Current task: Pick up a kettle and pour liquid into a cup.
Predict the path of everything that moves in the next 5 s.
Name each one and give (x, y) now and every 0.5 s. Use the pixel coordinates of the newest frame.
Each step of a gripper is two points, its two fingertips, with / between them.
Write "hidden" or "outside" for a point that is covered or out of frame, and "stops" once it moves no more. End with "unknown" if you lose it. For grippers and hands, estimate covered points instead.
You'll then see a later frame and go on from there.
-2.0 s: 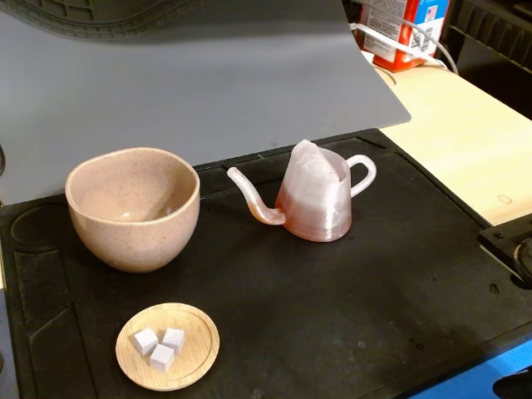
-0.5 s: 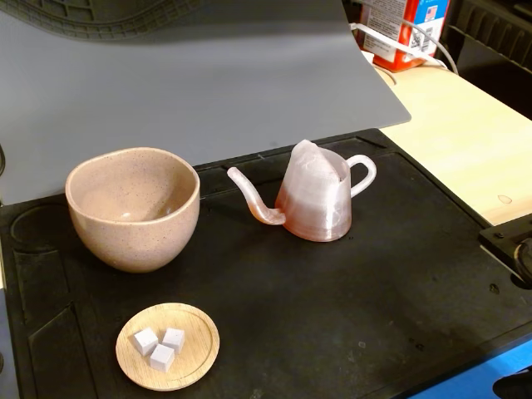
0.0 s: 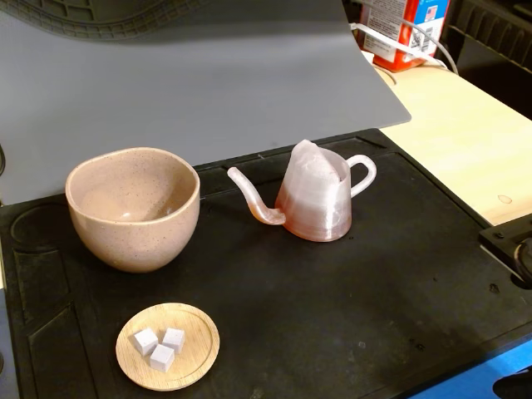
translucent pink kettle: (310, 194) (310, 194) (310, 194) (310, 194) (310, 194) (310, 194) (308, 193) (308, 193) (313, 190) (312, 190) (293, 152)
gripper: (514, 397)/(515, 397) (471, 315)/(472, 315) (405, 182)/(406, 182) (361, 160)/(361, 159) (354, 156)/(357, 155) (362, 155)/(390, 139) (347, 156)/(374, 140) (354, 153)/(380, 138) (356, 139)/(372, 130) (361, 142)/(364, 140) (353, 88)/(357, 86)

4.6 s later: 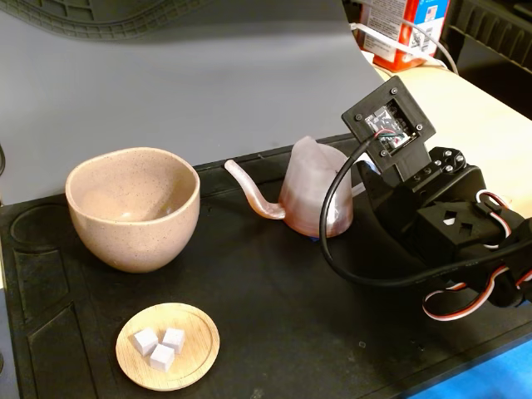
translucent pink kettle: (312, 190) (288, 143) (271, 117) (265, 124) (266, 115) (273, 95) (279, 75) (288, 122) (305, 169) (310, 190) (309, 201)
gripper: (361, 142)/(364, 140) (356, 72)/(360, 71) (329, 45)/(332, 43) (297, 42)/(300, 39) (318, 27)/(320, 24) (320, 27)/(322, 24) (325, 24)/(328, 21) (368, 81)/(371, 79) (358, 120)/(360, 118) (356, 155)/(358, 153) (356, 155)/(358, 153)

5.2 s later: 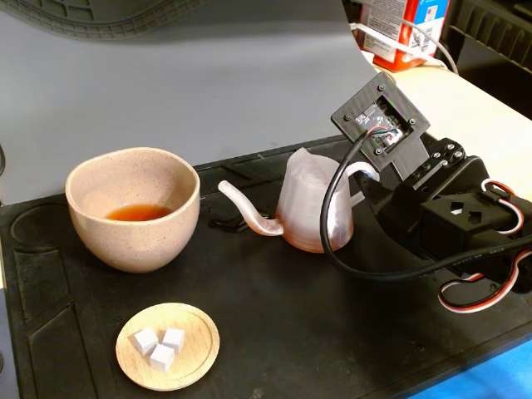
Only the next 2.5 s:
gripper: (354, 153)/(381, 135) (349, 161)/(381, 139) (384, 151)/(418, 130) (432, 75)/(443, 70) (464, 160)/(465, 160) outside

